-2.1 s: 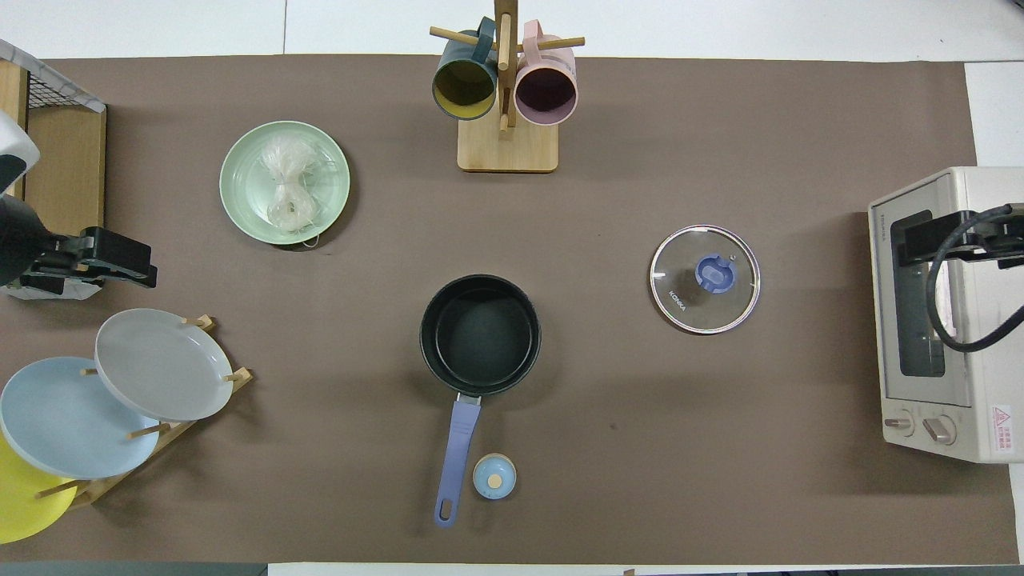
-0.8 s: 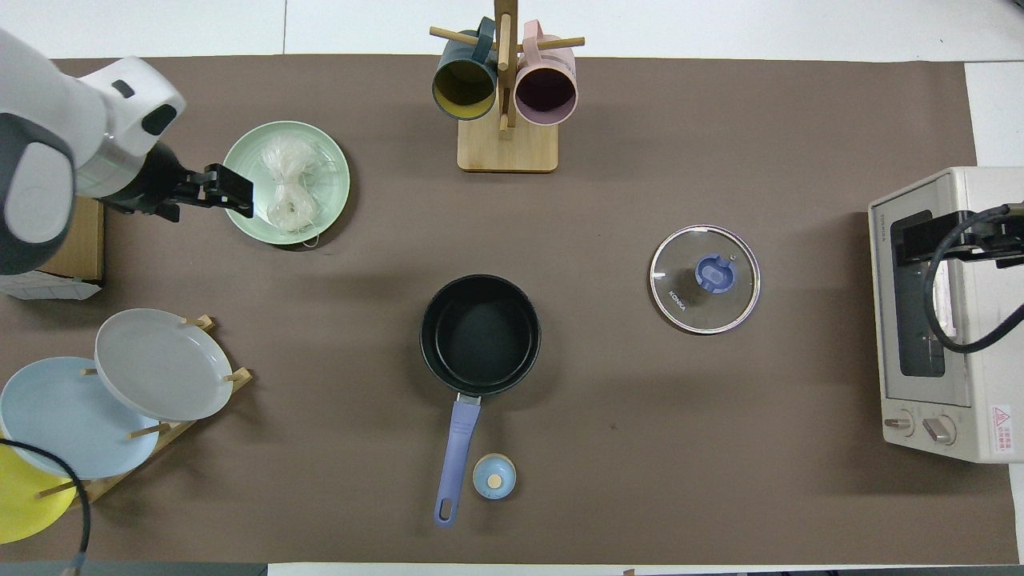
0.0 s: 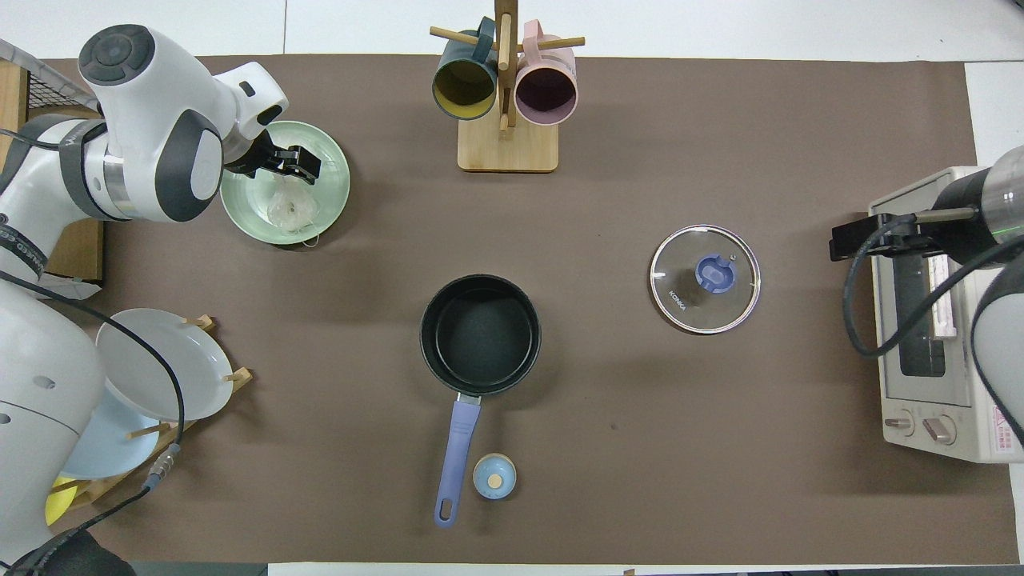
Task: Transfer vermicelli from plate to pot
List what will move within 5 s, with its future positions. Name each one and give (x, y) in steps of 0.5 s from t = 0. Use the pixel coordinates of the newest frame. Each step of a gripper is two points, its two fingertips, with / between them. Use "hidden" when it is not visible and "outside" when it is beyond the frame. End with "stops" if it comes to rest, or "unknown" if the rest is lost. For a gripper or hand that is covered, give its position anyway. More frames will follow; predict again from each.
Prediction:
white vermicelli bundle: (291, 182) (291, 182) (279, 182) (336, 231) (457, 323) (483, 342) (482, 337) (478, 334) (478, 334) (478, 334) hidden
glass lid with blue knob: (704, 278) (704, 278) (704, 278) (704, 278) (704, 278) (704, 278) (704, 278) (698, 267) (630, 275) (555, 298) hidden
robot's left gripper: (306, 175)/(251, 170) (307, 186)/(267, 181) (285, 181)/(270, 180) (311, 205)/(292, 210) (487, 335)/(469, 338) (482, 331)/(467, 334) (488, 326)/(465, 329) (391, 255)/(323, 264) (234, 232)/(157, 237) (189, 247)/(103, 252) (179, 268)/(92, 274)
robot's right gripper: (921, 247)/(837, 250) (805, 231)/(737, 238) (758, 254)/(699, 261) (738, 254)/(682, 265) (739, 259)/(683, 271) (735, 263)/(685, 273) (728, 265)/(690, 272) (738, 246)/(696, 255) (619, 268)/(571, 271) (515, 320)/(469, 322) (508, 320)/(464, 321)

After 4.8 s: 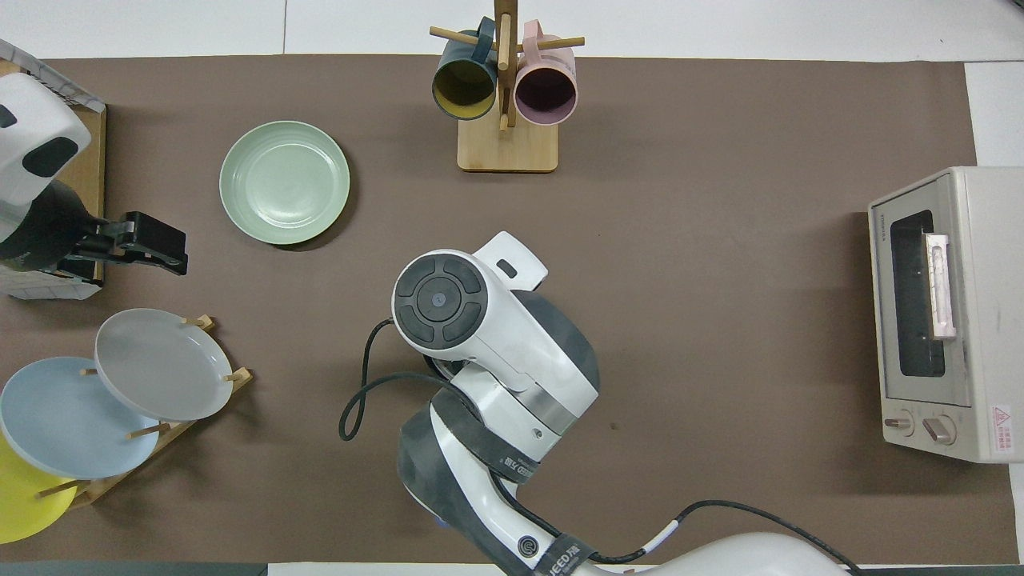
robot's right gripper: (507, 321)/(463, 322) (504, 323)/(460, 322) (500, 324)/(456, 322) (505, 326)/(461, 324) (534, 306)/(471, 299) (706, 255)/(629, 252) (902, 263)/(813, 266) (974, 273)/(886, 276) (993, 276)/(905, 278) (992, 277)/(902, 279) (999, 271)/(908, 275)

